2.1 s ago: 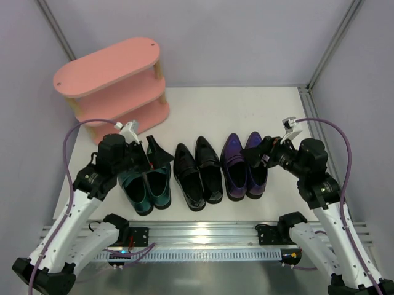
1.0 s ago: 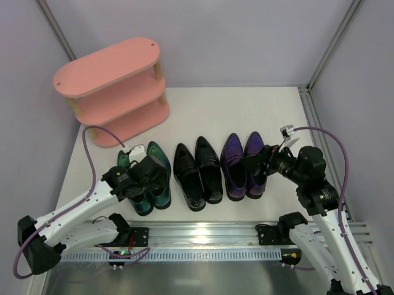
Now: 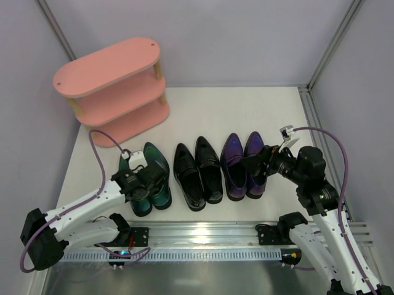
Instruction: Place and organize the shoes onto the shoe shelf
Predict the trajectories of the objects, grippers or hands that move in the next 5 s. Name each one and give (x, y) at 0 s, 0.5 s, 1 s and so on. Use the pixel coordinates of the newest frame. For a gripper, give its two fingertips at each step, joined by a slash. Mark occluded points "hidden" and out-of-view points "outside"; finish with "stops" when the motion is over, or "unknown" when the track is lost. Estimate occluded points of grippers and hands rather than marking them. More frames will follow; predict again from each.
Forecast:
green loafer (left shoe): (135, 184) (134, 164) (131, 146) (122, 139) (121, 125) (119, 121) (119, 122) stops
green loafer (right shoe): (158, 176) (158, 158) (154, 139) (142, 131) (140, 117) stops
robot's left gripper: (148, 188)/(148, 188) (147, 171)/(147, 171) (146, 148)/(147, 148) (134, 141)/(134, 141) (134, 125)/(134, 125) (133, 124)/(133, 124) (133, 125)/(133, 125) (127, 130)/(142, 123) (121, 123)/(139, 113) (116, 142)/(116, 142) (102, 156)/(102, 156)

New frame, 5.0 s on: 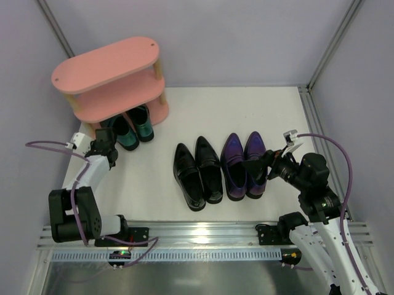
robot's left gripper: (102, 156)/(102, 156) (106, 149)/(106, 149) (109, 142)/(109, 142) (111, 142)/(111, 142) (101, 142)/(101, 142) (104, 143)/(104, 143) (102, 139)/(102, 139) (102, 126)/(102, 126) (109, 121)/(109, 121) (108, 118)/(108, 118) (105, 119)/(105, 119)

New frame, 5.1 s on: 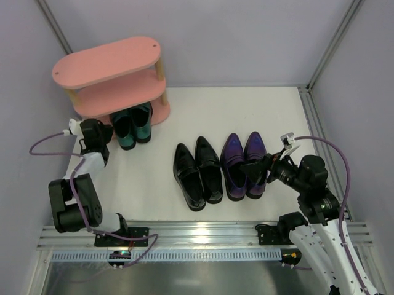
green loafer (left shoe): (122, 122) (122, 122) (122, 122) (122, 120) (120, 117) stops
robot's left gripper: (110, 126)/(110, 126) (132, 140)/(132, 140) (130, 146)/(130, 146) (128, 144)/(128, 144) (127, 142)/(127, 142) (125, 137)/(125, 137) (124, 120)/(124, 120) (129, 124)/(129, 124) (144, 133)/(144, 133) (146, 129)/(146, 129) (146, 118)/(146, 118)

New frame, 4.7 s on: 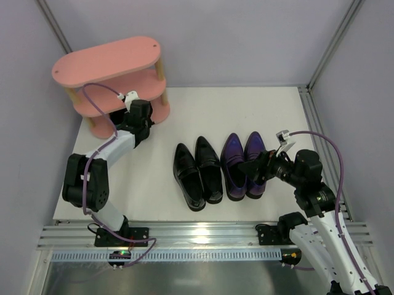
robot's left gripper: (145, 120)/(145, 120) (153, 119)/(153, 119) (159, 121)/(159, 121) (156, 124)/(156, 124) (146, 134)/(146, 134) (142, 134)/(142, 134) (142, 129)/(142, 129) (168, 137)/(173, 137) (169, 153)/(185, 150) (199, 182)/(219, 183) (190, 184)/(211, 183)
robot's right gripper: (239, 165)/(254, 161) (240, 165)/(254, 161) (240, 165)/(254, 161) (240, 165)/(254, 161) (240, 166)/(254, 161) (240, 166)/(254, 161) (240, 166)/(254, 161) (240, 166)/(255, 161) (244, 164)/(260, 161) (259, 159)/(279, 162) (260, 161)/(280, 164)

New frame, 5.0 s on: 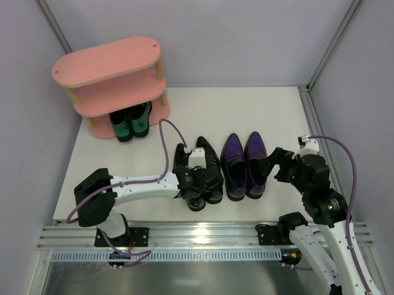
black loafer (left shoe): (188, 177) (183, 178) (153, 159) (119, 136) (113, 113) (112, 93) (111, 93) (110, 92) (108, 92) (105, 92) (105, 94)
black loafer (right shoe): (209, 170) (206, 176) (179, 156) (145, 130) (140, 106) (135, 86) (132, 86) (130, 86) (126, 85) stops
robot's left gripper: (190, 184)/(211, 183) (194, 185)/(194, 185) (167, 167)/(167, 167) (133, 145)/(133, 145) (126, 112)/(126, 112) (124, 89)/(124, 89) (119, 87)/(119, 87) (118, 90)/(118, 90) (112, 86)/(113, 86) (110, 85)/(116, 83) (91, 76)/(108, 66)
robot's right gripper: (260, 161)/(280, 164) (259, 162)/(278, 165) (257, 163)/(277, 165) (256, 155)/(276, 156) (253, 150)/(273, 151) stops

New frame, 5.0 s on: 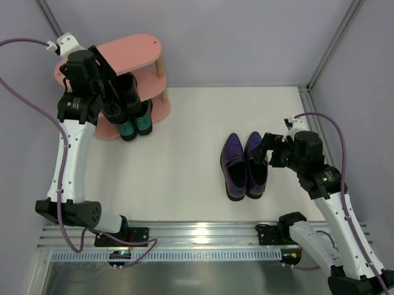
robot's left gripper: (90, 76)/(106, 66) (95, 115)/(95, 115) (87, 124)/(87, 124) (89, 116)/(89, 116) (92, 114)/(92, 114) (91, 110)/(91, 110) (87, 111)/(90, 100) (82, 115)/(90, 99) (172, 131)/(188, 127) (232, 164)/(248, 168) (243, 174)/(257, 179)
robot's right gripper: (252, 152)/(272, 153) (250, 155)/(270, 155) (250, 155)/(270, 156) (250, 155)/(269, 156) (249, 155)/(269, 156) (250, 155)/(269, 156) (249, 156)/(269, 157) (247, 158)/(266, 159) (263, 155)/(284, 163) (289, 151)/(310, 165) (290, 154)/(311, 168)

